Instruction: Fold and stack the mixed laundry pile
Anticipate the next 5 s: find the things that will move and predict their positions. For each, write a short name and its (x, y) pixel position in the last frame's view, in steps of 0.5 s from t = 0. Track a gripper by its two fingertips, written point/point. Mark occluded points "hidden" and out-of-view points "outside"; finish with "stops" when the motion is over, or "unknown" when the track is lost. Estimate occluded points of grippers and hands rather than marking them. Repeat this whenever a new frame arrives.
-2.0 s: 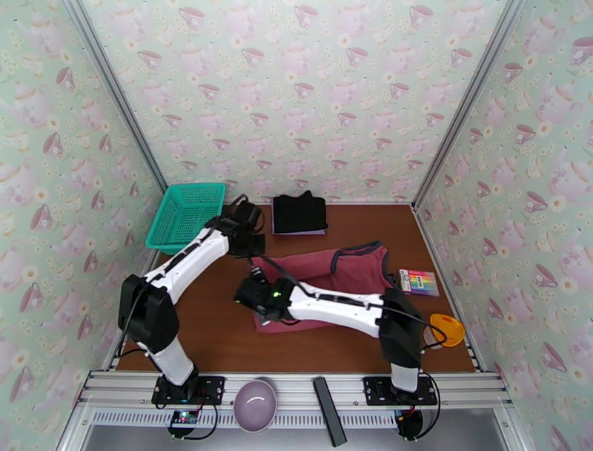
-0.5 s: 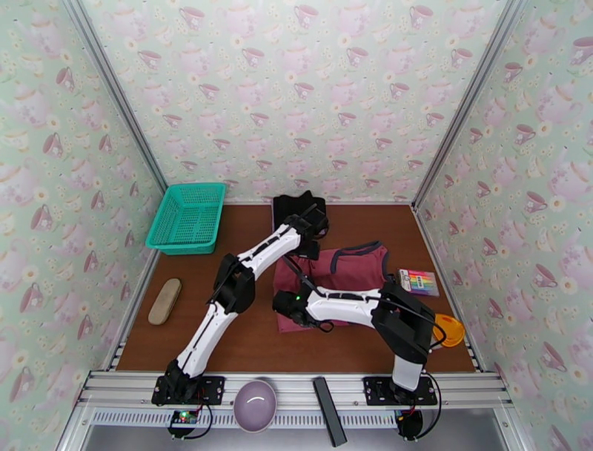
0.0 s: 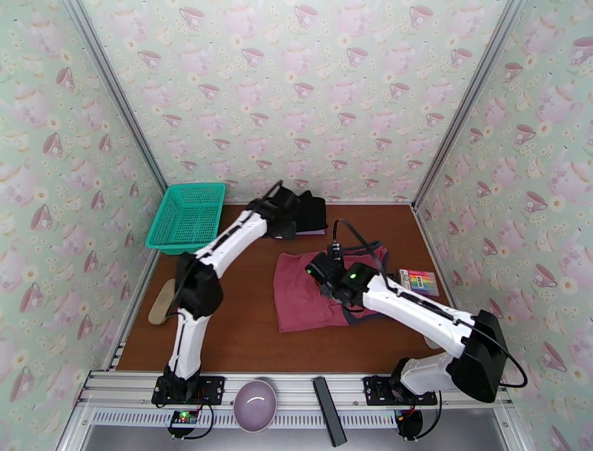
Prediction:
red tank top: (333, 287) (333, 287) (333, 287) (331, 287) (331, 287) (329, 286) (316, 285) (298, 286) (297, 286) (300, 286) (308, 287)
left gripper: (276, 239)/(286, 241) (272, 250)/(283, 251) (276, 264)/(282, 265) (269, 264)/(271, 264) (264, 258)/(274, 260) (277, 278)/(284, 278) (271, 265)/(273, 265) (256, 253)/(261, 252) (243, 281)/(255, 278) (253, 286)/(257, 285) (271, 269)/(273, 269)
right gripper: (317, 283)/(327, 292) (300, 266)/(309, 271) (307, 266)/(315, 270) (311, 268)/(313, 269) (311, 264)/(314, 265) (312, 261)/(316, 263) (308, 268)/(309, 269) (291, 252)/(296, 255) (282, 238)/(292, 242) (291, 254)/(294, 255) (306, 261)/(307, 262)

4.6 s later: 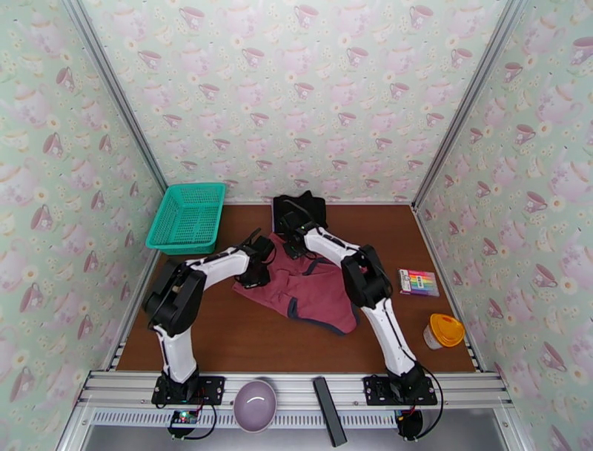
red tank top: (300, 286) (310, 288) (318, 290) (317, 288) (316, 286) (316, 286) (316, 286) (314, 285) (309, 286) (306, 287) (304, 287)
left gripper: (256, 285)/(258, 285) (275, 265)/(277, 265) (289, 249)/(291, 249) (289, 259)/(295, 280) (293, 279)/(301, 317) (307, 319)/(308, 349) (309, 329)/(309, 342) (302, 330)/(302, 333) (281, 323)/(281, 326) (273, 321)/(273, 323) (269, 319)/(269, 322)
right gripper: (293, 256)/(295, 257) (309, 262)/(311, 263) (322, 266)/(324, 267) (333, 258)/(340, 265) (345, 251)/(355, 265) (351, 254)/(361, 266) (351, 255)/(361, 267) (349, 256)/(359, 268) (324, 275)/(336, 293) (317, 302)/(327, 316) (316, 329)/(322, 338)

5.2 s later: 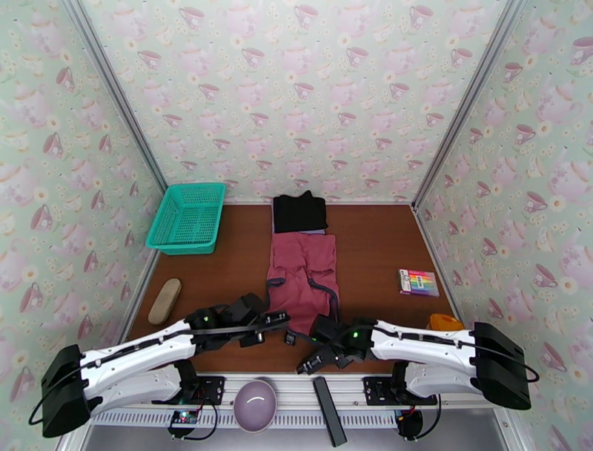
red tank top: (303, 287) (303, 280) (302, 274) (302, 267) (302, 262) stops
left gripper: (267, 318)/(267, 321) (269, 300)/(269, 302) (271, 281)/(272, 283) (277, 255)/(278, 257) (286, 231)/(287, 233) (289, 229)/(290, 231) (284, 208)/(288, 218) (274, 234)/(279, 248) (272, 264)/(275, 273) (274, 269)/(275, 273) (274, 263)/(276, 270)
right gripper: (315, 341)/(321, 347) (310, 313)/(314, 317) (305, 285)/(307, 288) (307, 253)/(307, 255) (314, 231)/(315, 233) (317, 231)/(318, 233) (329, 223)/(335, 230) (332, 246)/(336, 256) (329, 267)/(331, 274) (331, 269)/(332, 272) (331, 262)/(332, 269)

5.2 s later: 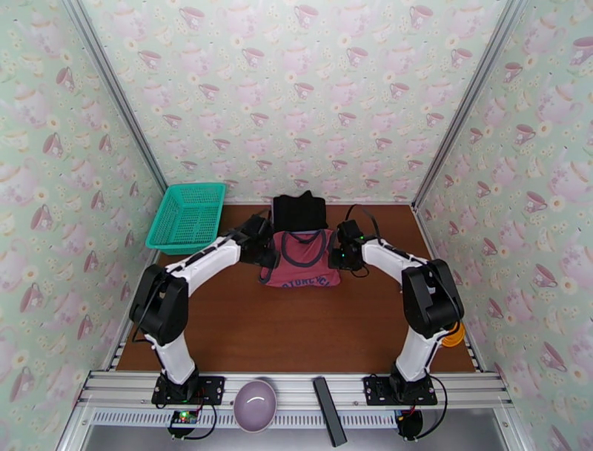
red tank top: (301, 260) (301, 260) (301, 260) (300, 253) (296, 219) (297, 207) stops
left gripper: (273, 259)/(276, 268) (276, 252)/(278, 262) (278, 253)/(280, 259) (280, 246)/(281, 248) (274, 212)/(275, 213) (273, 201)/(274, 203) (277, 210)/(278, 214) (217, 198)/(250, 197) (182, 216)/(228, 212) (183, 258)/(219, 254) (182, 264)/(218, 259)
right gripper: (331, 259)/(332, 267) (328, 252)/(329, 260) (326, 251)/(327, 257) (325, 244)/(326, 246) (324, 208)/(325, 210) (324, 200)/(325, 201) (322, 202)/(323, 207) (334, 202)/(358, 203) (344, 218)/(381, 217) (351, 244)/(388, 244) (358, 250)/(396, 252)

